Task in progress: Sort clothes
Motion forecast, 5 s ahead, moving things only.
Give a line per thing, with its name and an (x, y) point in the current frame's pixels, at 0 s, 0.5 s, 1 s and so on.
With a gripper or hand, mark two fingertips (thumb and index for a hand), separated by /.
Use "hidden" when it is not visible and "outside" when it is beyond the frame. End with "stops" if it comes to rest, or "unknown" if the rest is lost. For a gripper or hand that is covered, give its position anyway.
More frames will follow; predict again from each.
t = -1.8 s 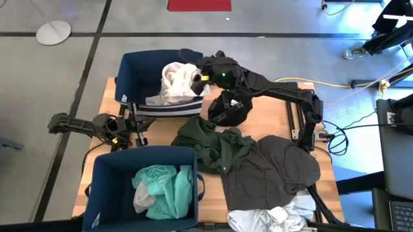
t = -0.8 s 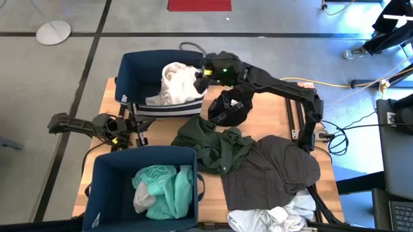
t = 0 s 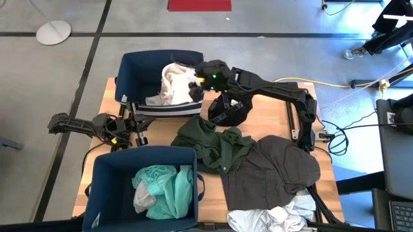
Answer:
robot's right gripper: (188, 82)/(195, 74) (212, 85)/(219, 75) (238, 130)/(244, 118) (247, 157)/(252, 145) (248, 156)/(253, 145) (239, 147)/(244, 137) (229, 152)/(232, 142) (225, 160)/(227, 150) (226, 169)/(229, 158) (219, 162)/(223, 152) (220, 154)/(224, 145)

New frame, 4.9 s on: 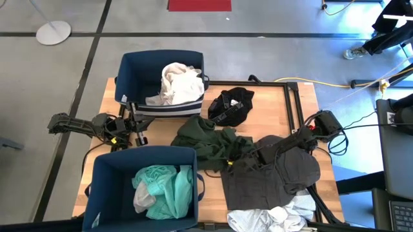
dark green garment: (212, 144) (211, 140) (212, 139) (211, 139) (210, 140) (208, 140) (199, 142) (181, 157) (175, 178) stops
robot's right gripper: (220, 155)/(224, 145) (226, 147)/(227, 145) (228, 144)/(228, 143) (234, 126)/(234, 126) (235, 114)/(235, 113) (222, 113)/(223, 112) (201, 115)/(201, 114) (184, 136)/(184, 135) (167, 162)/(167, 161) (167, 172)/(166, 166) (184, 168)/(183, 151)

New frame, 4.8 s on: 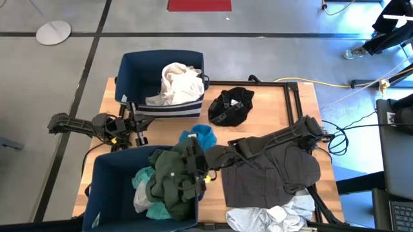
robot's right gripper: (174, 174)/(172, 159) (204, 160)/(204, 144) (196, 165)/(196, 153) (177, 175)/(176, 162) (195, 175)/(195, 161) (233, 156)/(237, 144) (237, 153)/(242, 143) (226, 152)/(231, 144) (219, 147)/(224, 138) (210, 147)/(218, 134) (209, 147)/(216, 133)

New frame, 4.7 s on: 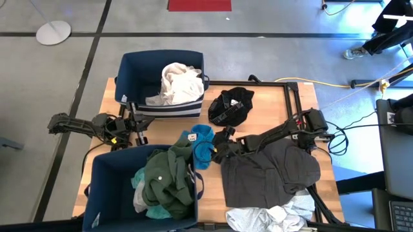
bright blue garment: (198, 146) (198, 146) (197, 146) (195, 146) (196, 145) (203, 139) (213, 131) (208, 120) (196, 117) (176, 144) (155, 166)
robot's right gripper: (209, 147)/(216, 133) (209, 147)/(216, 134) (205, 143)/(212, 130) (205, 145)/(212, 133) (208, 142)/(210, 139) (215, 141)/(216, 139) (222, 130)/(222, 129) (218, 119)/(219, 118) (210, 118)/(210, 116) (191, 139)/(191, 136) (163, 162)/(162, 160)

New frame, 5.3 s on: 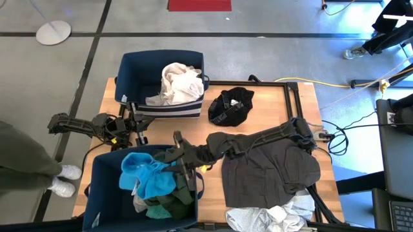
bright blue garment: (147, 175) (139, 182) (131, 188) (125, 193) stops
black garment: (230, 107) (230, 107) (230, 107) (230, 107) (230, 107) (230, 107) (231, 107) (233, 105) (235, 104) (232, 97) (226, 85)
human hand: outside outside outside (40, 103)/(37, 115) (58, 59)/(50, 68) outside outside outside outside outside outside
robot's right gripper: (156, 169)/(156, 166) (159, 174)/(157, 161) (185, 161)/(184, 145) (224, 137)/(228, 124) (246, 122)/(252, 113) (242, 122)/(248, 114) (232, 120)/(238, 112) (237, 113)/(244, 108) (239, 116)/(242, 114) (240, 115)/(240, 115) (236, 88)/(236, 88)

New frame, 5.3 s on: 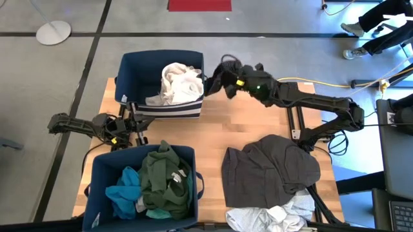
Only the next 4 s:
black garment: (223, 78) (205, 68) (179, 84) (176, 88) (170, 88) (154, 93) stops
robot's right gripper: (232, 72)/(232, 72) (215, 56)/(216, 55) (182, 68)/(182, 67) (177, 74)/(178, 72) (181, 70)/(188, 63) (206, 97)/(211, 88) (237, 153)/(241, 143) (263, 169)/(270, 162) (272, 171)/(279, 164)

